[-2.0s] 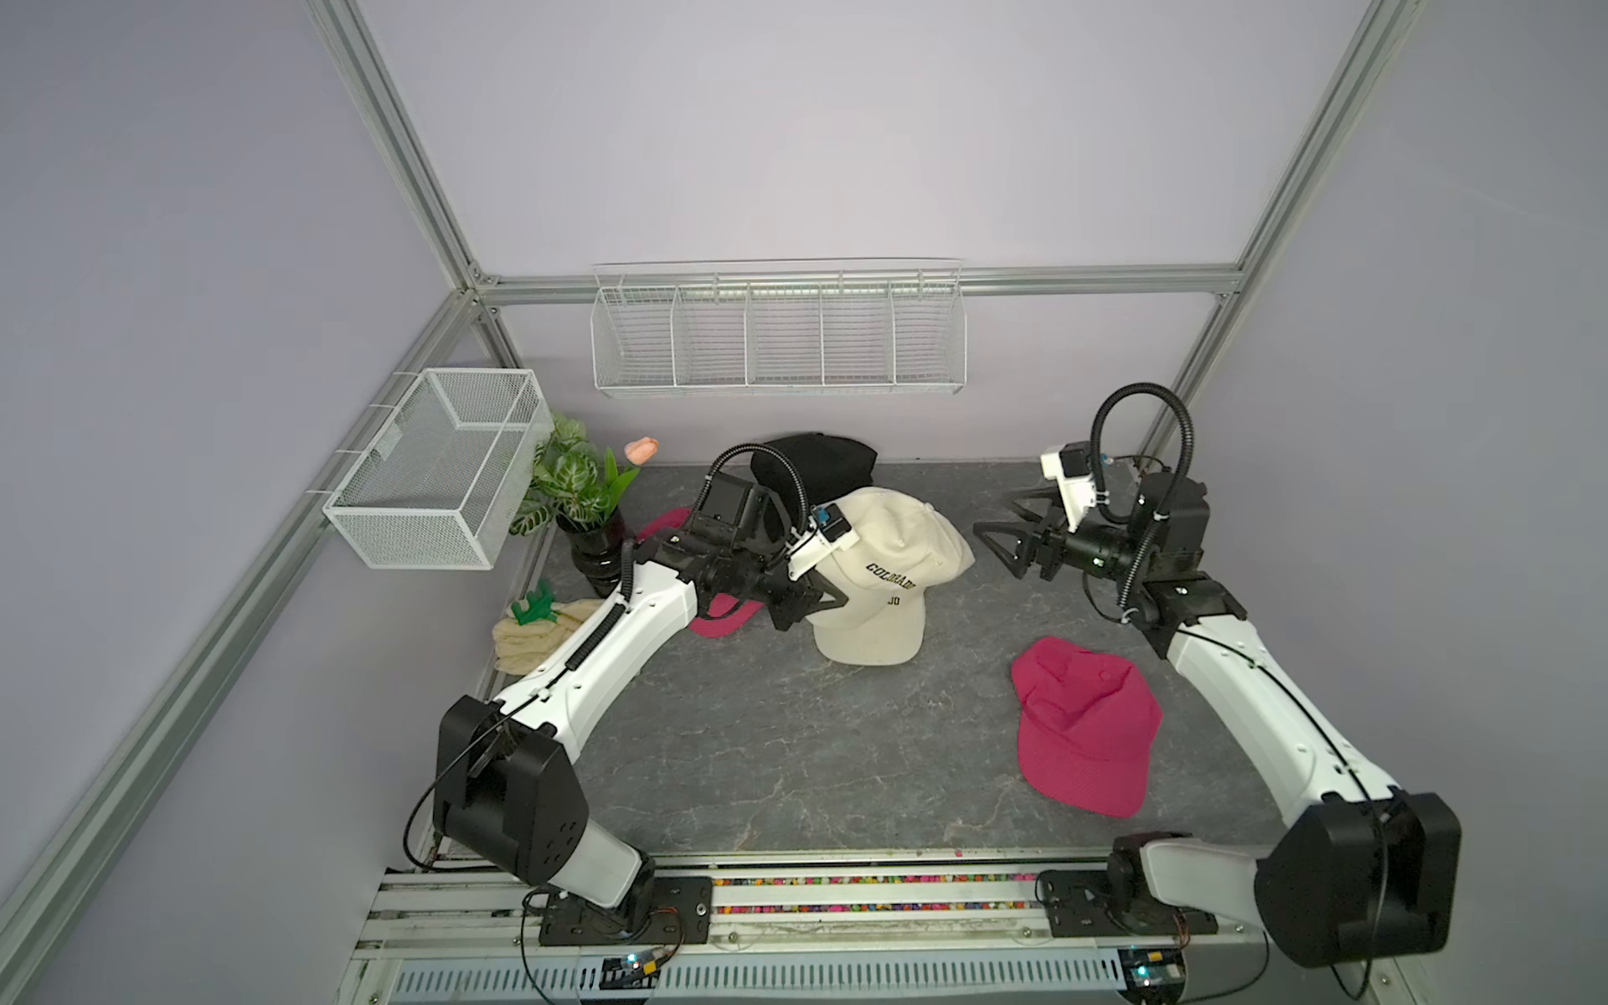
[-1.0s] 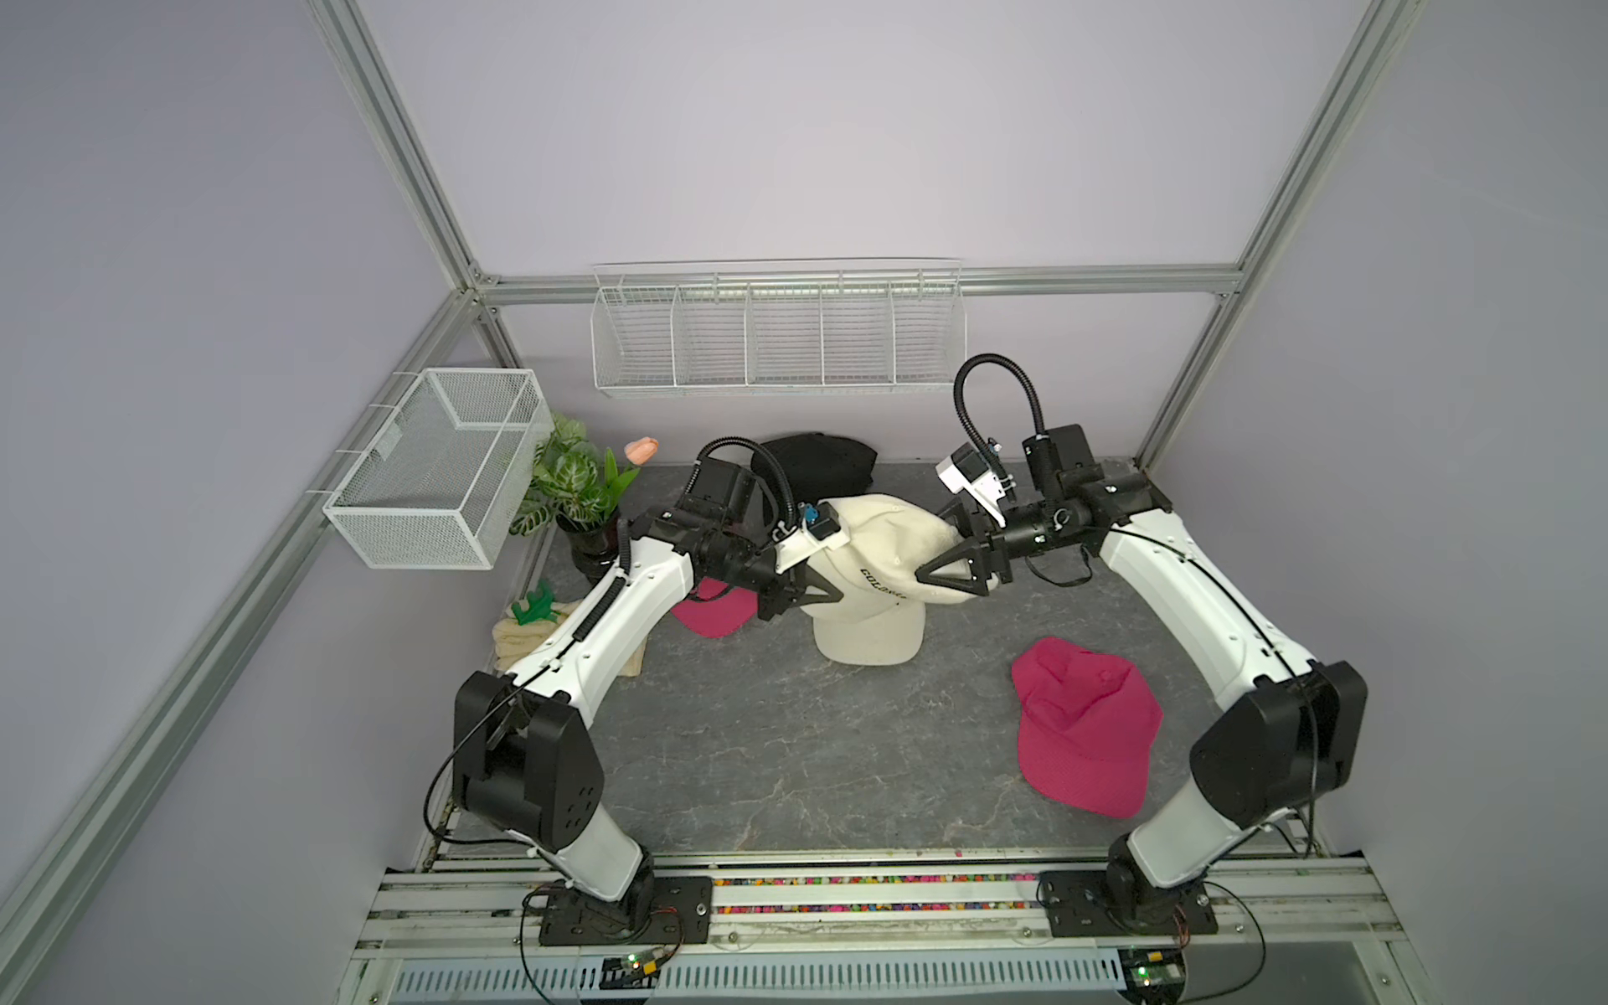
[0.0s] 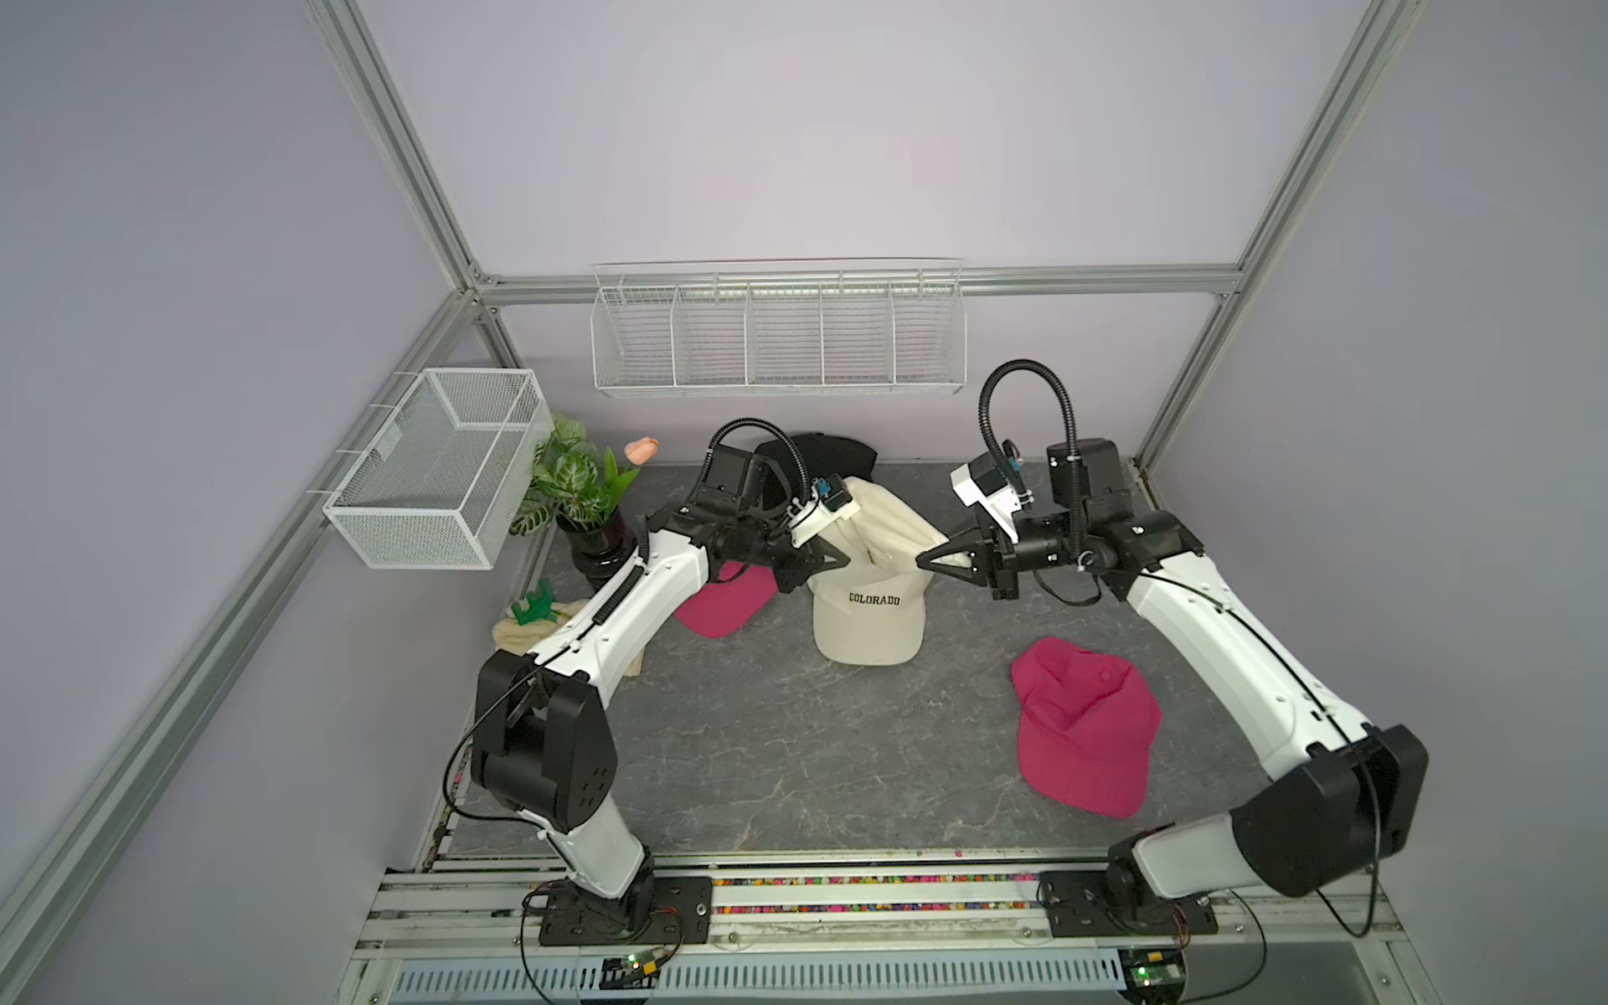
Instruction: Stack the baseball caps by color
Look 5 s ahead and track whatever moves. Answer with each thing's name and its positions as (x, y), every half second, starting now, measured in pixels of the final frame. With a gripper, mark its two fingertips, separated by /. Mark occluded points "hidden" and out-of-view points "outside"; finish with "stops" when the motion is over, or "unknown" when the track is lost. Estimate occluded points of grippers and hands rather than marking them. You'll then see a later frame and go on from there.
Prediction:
cream Colorado cap: (879, 525) (879, 523) (909, 563) (907, 603) (895, 653) (896, 666) (896, 677) (892, 681) (874, 658) (844, 628) (844, 646)
robot's left gripper: (842, 556)/(844, 559) (839, 553)/(841, 556) (793, 526)/(818, 552) (797, 524)/(835, 581) (846, 560)/(863, 619) (872, 584)/(877, 627) (887, 598)/(888, 638) (886, 620)/(886, 623) (857, 617)/(857, 620) (835, 583)/(836, 585) (830, 580)/(831, 583)
robot's right gripper: (916, 563)/(916, 561) (915, 561)/(916, 559) (920, 566)/(921, 564) (913, 603)/(913, 601) (905, 646)/(904, 644) (907, 662)/(906, 659) (905, 662)/(904, 660) (902, 657)/(901, 653) (910, 653)/(908, 643) (923, 673)/(916, 652) (926, 674)/(920, 652)

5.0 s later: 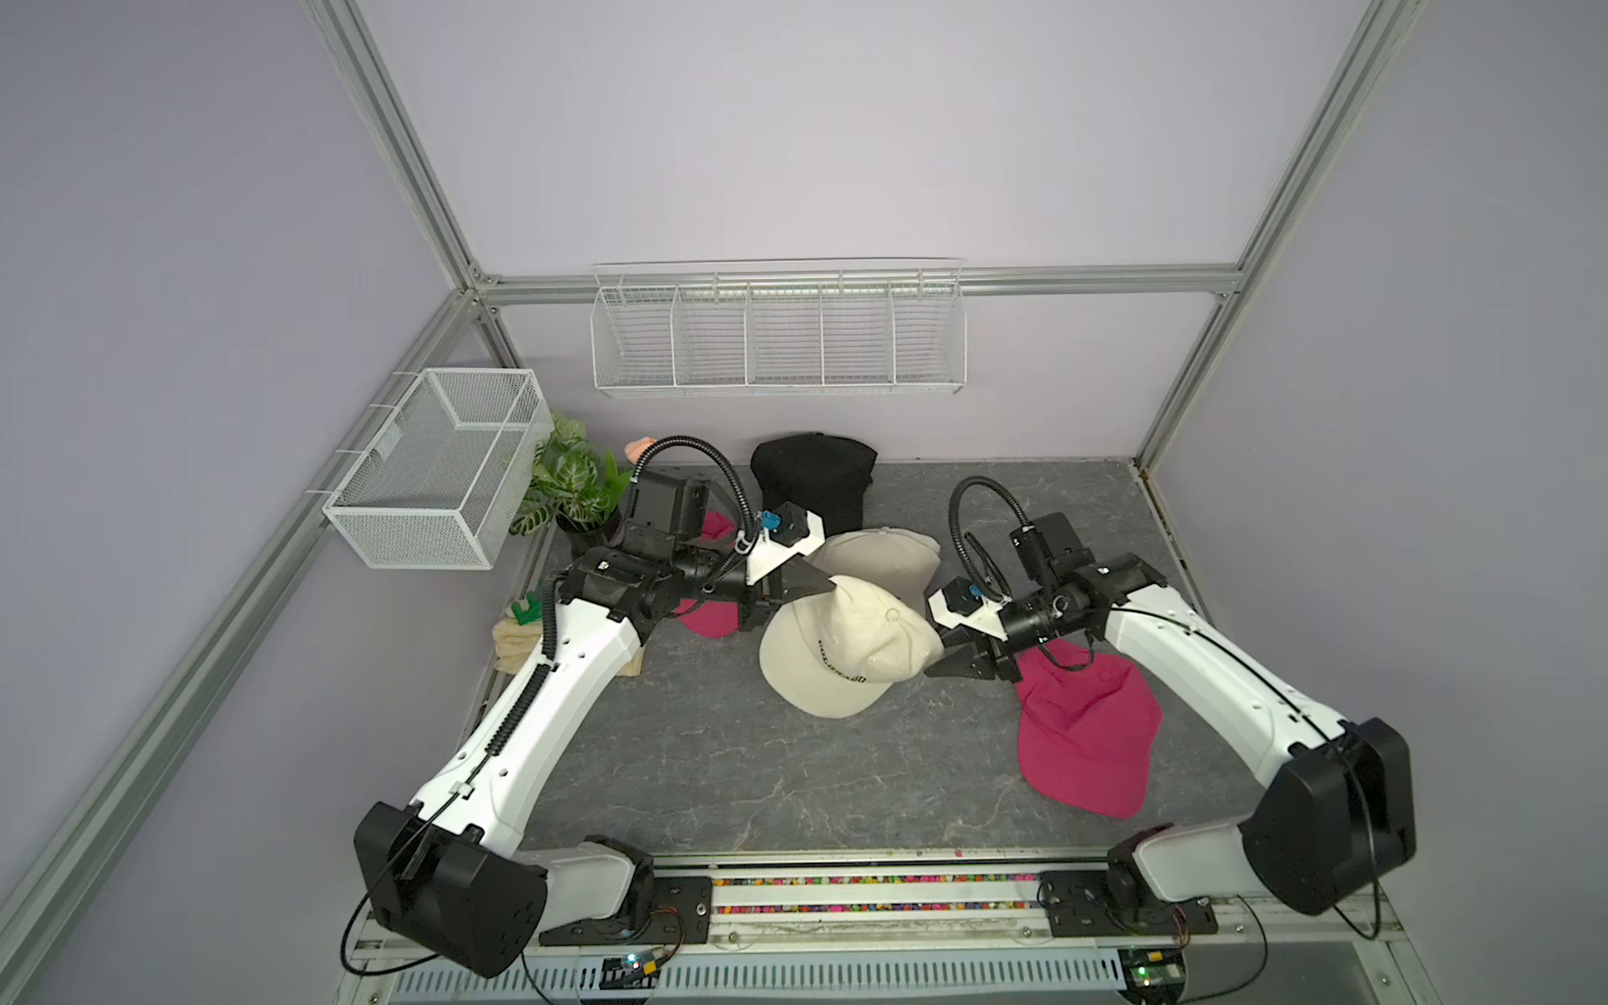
cream Colorado cap: (844, 646) (852, 631) (874, 619) (880, 604) stops
robot's left gripper: (830, 580)/(831, 583) (828, 577)/(829, 580) (825, 575)/(825, 578) (833, 557)/(833, 559) (829, 550)/(829, 551) (822, 538)/(831, 544) (755, 471)/(813, 487) (782, 458)/(838, 466) (843, 478)/(894, 489) (868, 515)/(912, 523) (872, 516)/(915, 525)
robot's right gripper: (926, 674)/(920, 652) (920, 659)/(920, 656) (940, 637)/(940, 634) (946, 608)/(945, 605) (939, 596)/(939, 592) (926, 583)/(936, 565) (910, 554)/(953, 519) (853, 664)/(873, 606) (845, 722)/(848, 657) (846, 688)/(849, 646) (872, 660)/(878, 629)

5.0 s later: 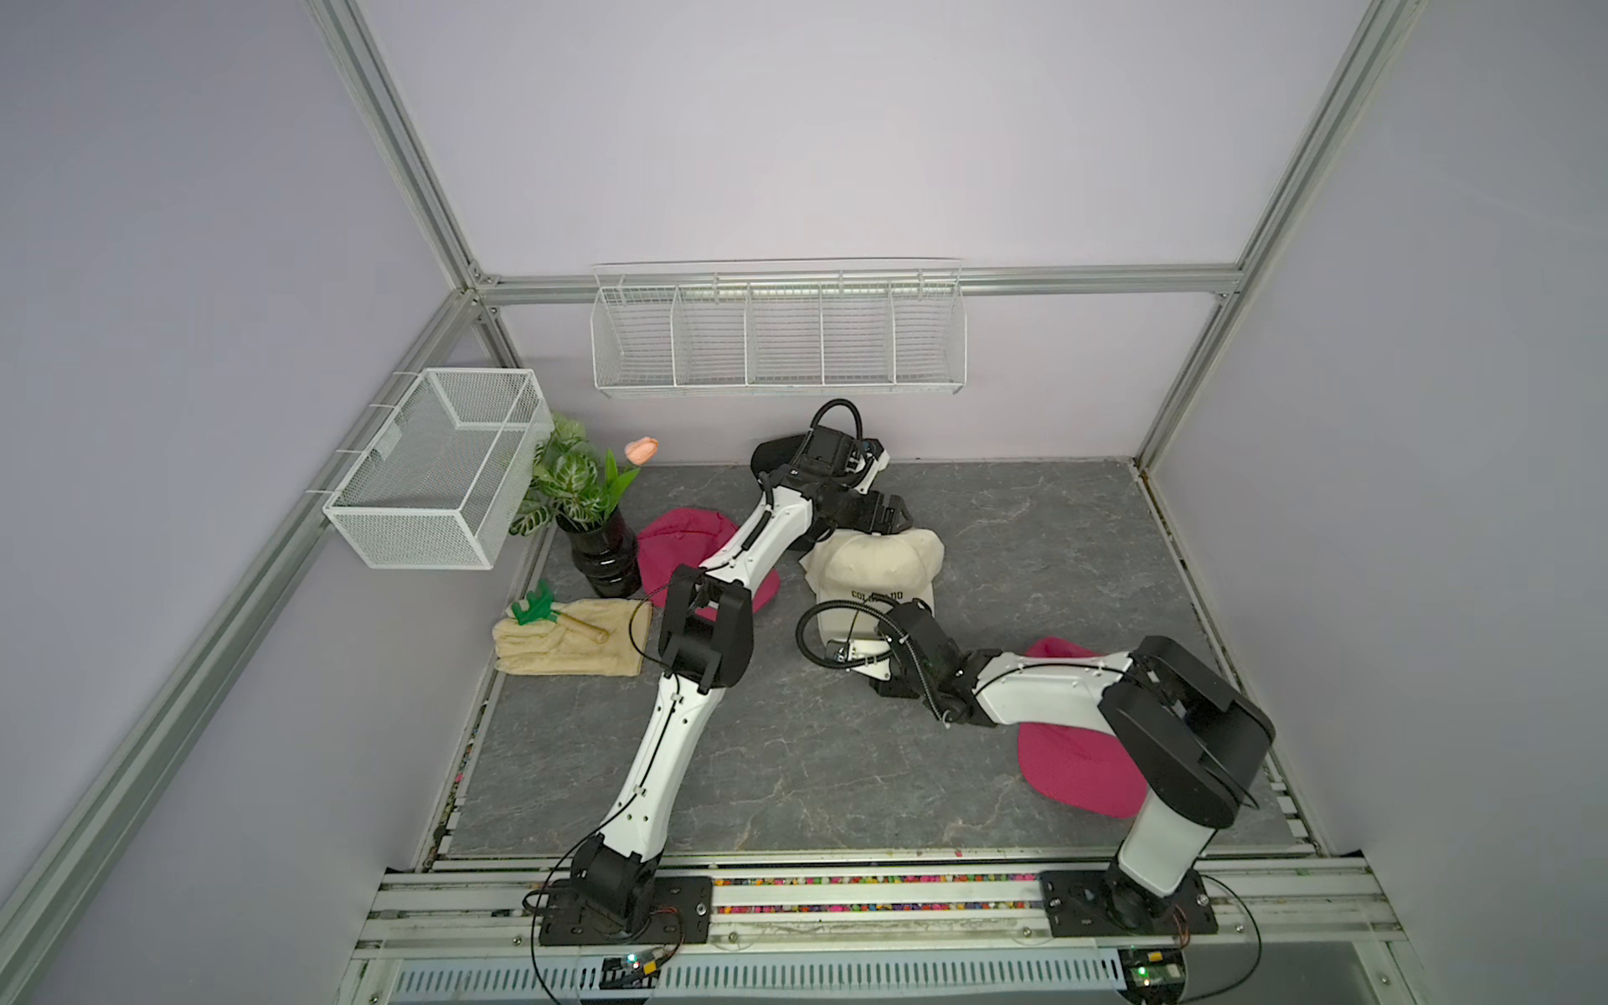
cream Colorado cap: (872, 598) (870, 598) (869, 598) (869, 598) (869, 598) (869, 598) (869, 598) (902, 586) (944, 571) (946, 542) (942, 525)
cream Colorado cap: (872, 595) (872, 595) (872, 595) (872, 595) (872, 595) (872, 595) (872, 595) (905, 584) (947, 571) (947, 542) (942, 525)
robot's left gripper: (872, 516)/(915, 525) (868, 512)/(911, 523) (845, 470)/(896, 483) (769, 437)/(831, 442) (743, 551)/(799, 547) (793, 615)/(828, 614) (811, 616)/(842, 617) (840, 605)/(870, 608) (893, 587)/(923, 592) (902, 548)/(932, 552) (893, 542)/(925, 545)
robot's right gripper: (872, 660)/(878, 629) (866, 668)/(870, 635) (869, 677)/(872, 643) (860, 675)/(873, 618) (879, 625)/(918, 592) (905, 626)/(947, 616) (889, 628)/(930, 621) (905, 619)/(948, 619) (951, 595)/(996, 606) (956, 549)/(998, 563) (952, 538)/(992, 551)

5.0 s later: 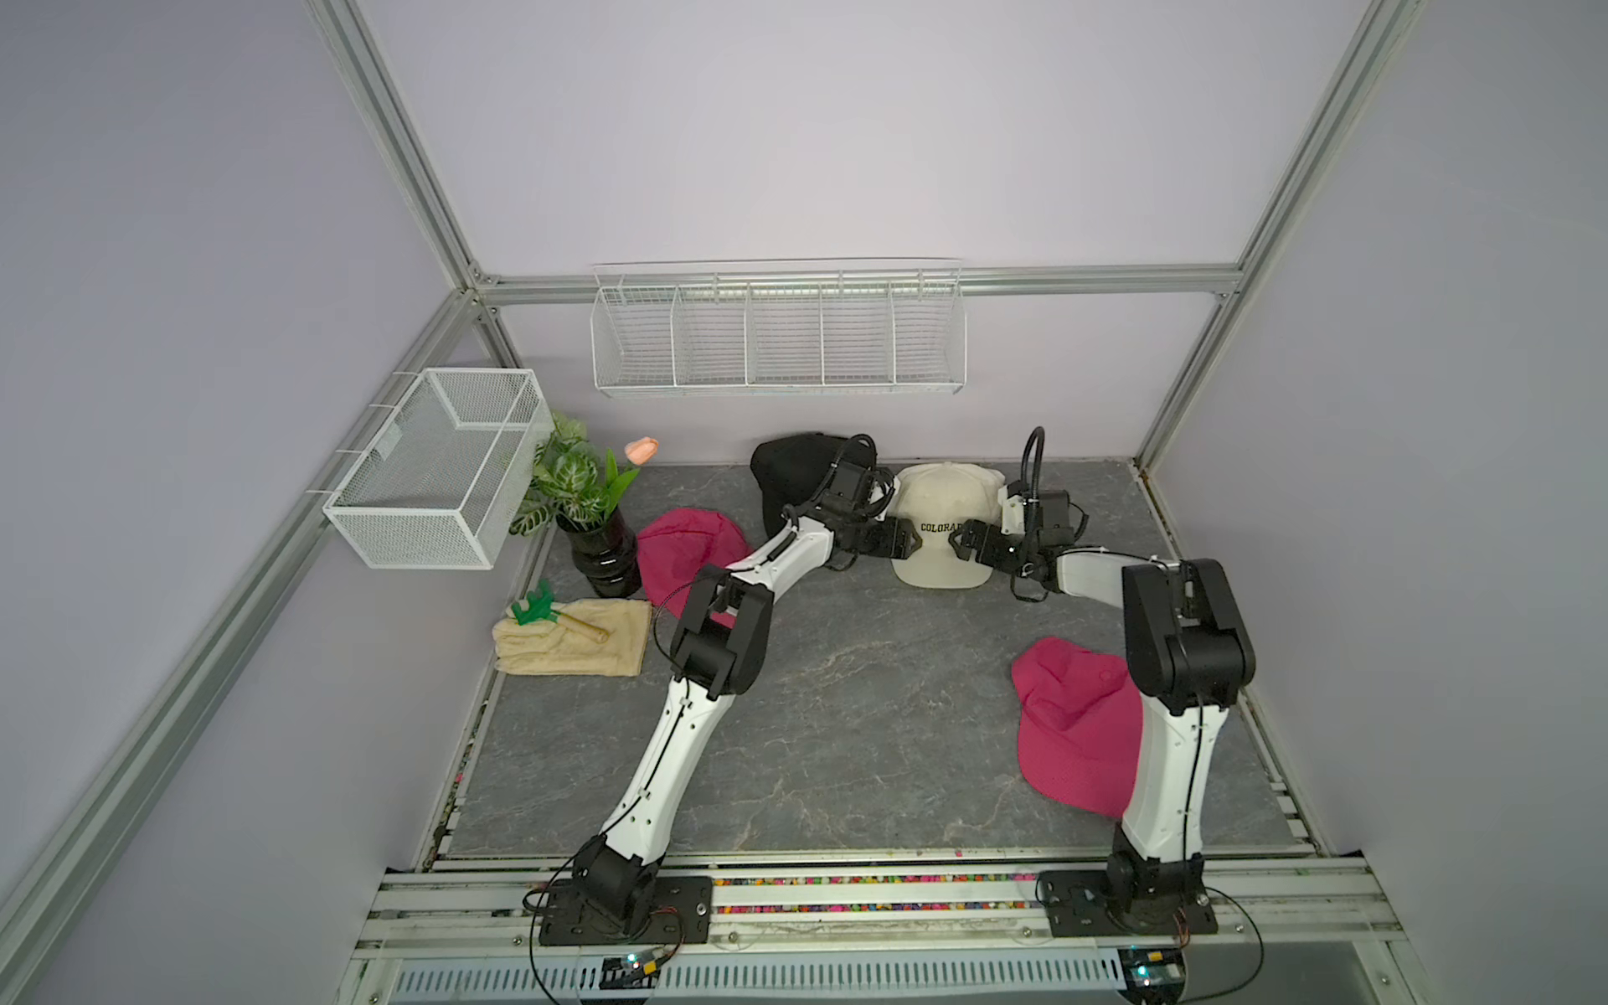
pink baseball cap: (1085, 724) (1085, 724) (1085, 724) (1071, 713) (1028, 681) (977, 573) (962, 525) (925, 530) (887, 535) (872, 547) (877, 564)
robot's left gripper: (894, 542)/(925, 545) (871, 528)/(919, 528) (815, 552)/(871, 551) (799, 547)/(855, 544) (797, 549)/(853, 543) (822, 538)/(872, 534) (870, 550)/(915, 551) (913, 565)/(924, 566) (861, 556)/(863, 557) (854, 592)/(855, 594) (849, 600)/(850, 603)
robot's right gripper: (951, 537)/(991, 551) (1003, 541)/(1047, 557) (1099, 616)/(1154, 646) (1089, 700)/(1131, 734) (1049, 662)/(1051, 664) (1006, 568)/(1006, 570) (991, 520)/(991, 522) (980, 509)/(979, 515) (960, 505)/(993, 528) (944, 527)/(983, 503) (909, 552)/(938, 509)

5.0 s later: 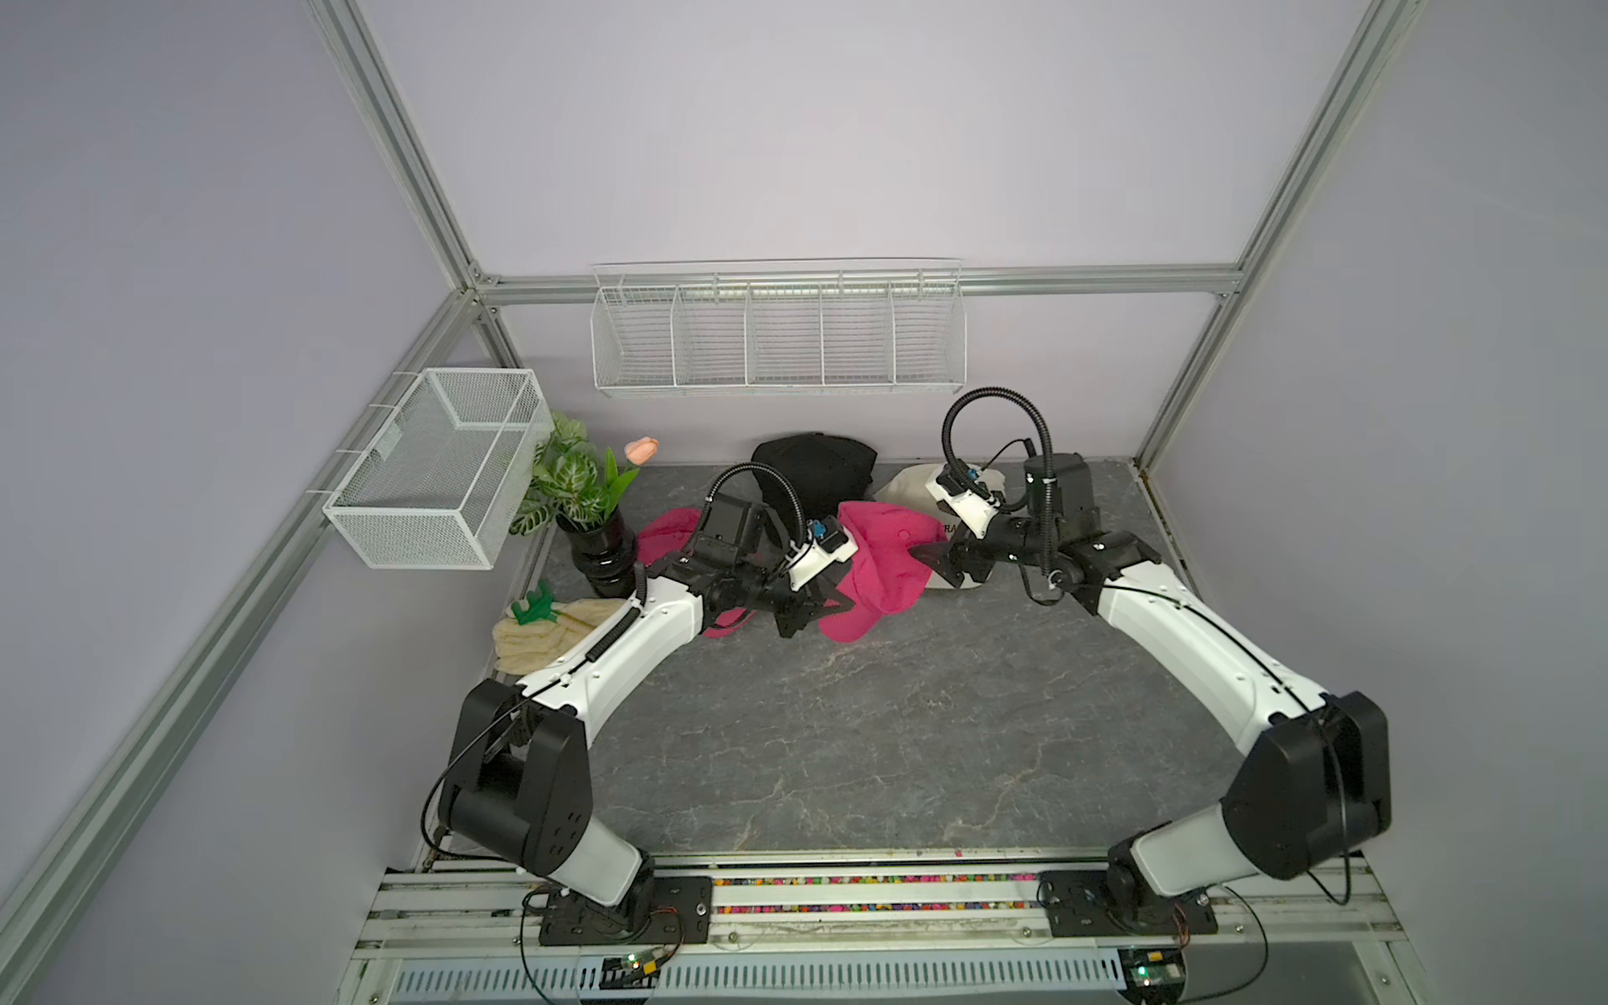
pink baseball cap: (877, 565) (877, 568) (871, 573) (858, 578) (844, 584) (845, 580) (849, 572) (855, 559) (866, 572) (883, 639) (889, 679)
robot's left gripper: (849, 601)/(850, 604) (847, 605)/(849, 608) (829, 592)/(830, 594) (803, 560)/(805, 562) (805, 591)/(806, 593) (810, 578)/(812, 580) (813, 581)/(814, 583) (800, 574)/(802, 576) (788, 557)/(804, 572) (661, 512)/(727, 509) (626, 527)/(693, 510)
robot's right gripper: (910, 551)/(937, 508) (900, 553)/(914, 508) (924, 549)/(925, 546) (938, 582)/(938, 569) (930, 580)/(950, 531) (908, 622)/(939, 584) (876, 609)/(909, 582) (901, 560)/(903, 557) (918, 571)/(918, 567) (912, 624)/(912, 621) (899, 638)/(900, 633)

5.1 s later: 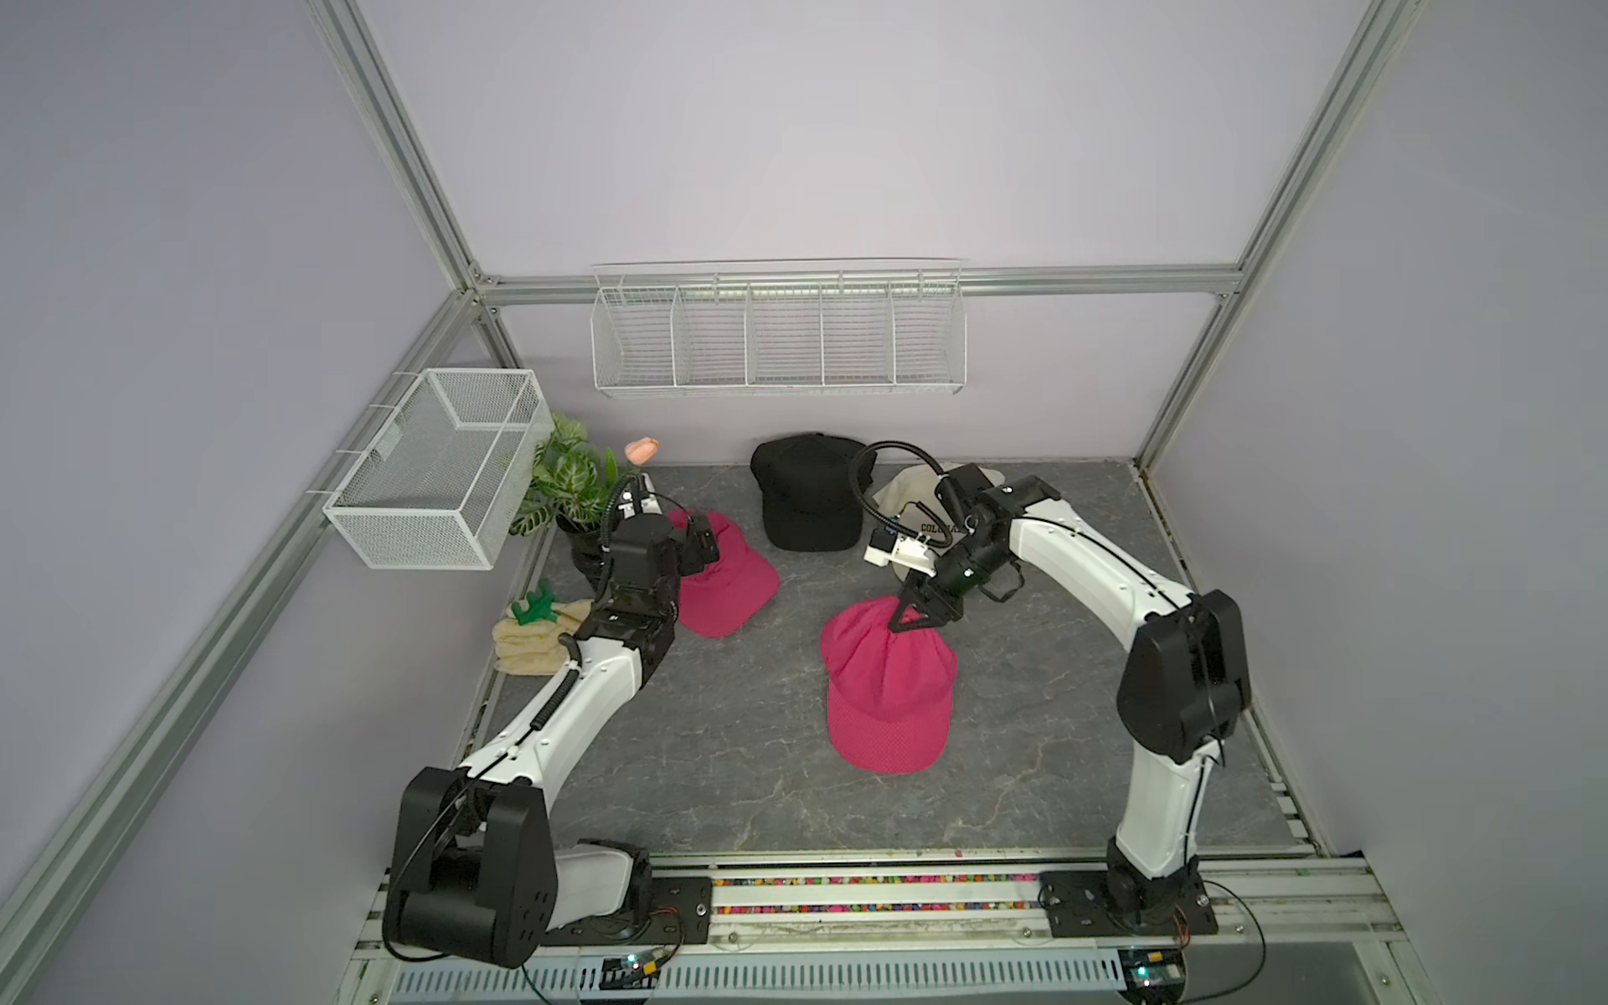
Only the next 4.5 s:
robot's left gripper: (629, 529)/(695, 513) (676, 545)/(734, 527) (806, 625)/(854, 621) (842, 652)/(887, 651) (837, 635)/(882, 632) (767, 579)/(813, 548) (759, 603)/(789, 557) (762, 618)/(782, 571) (741, 612)/(751, 584) (732, 586)/(734, 584)
robot's right gripper: (892, 630)/(894, 618) (885, 571)/(920, 541) (911, 636)/(951, 630) (905, 670)/(937, 665) (897, 641)/(931, 639) (935, 576)/(973, 594) (945, 566)/(985, 582) (947, 572)/(988, 590) stops

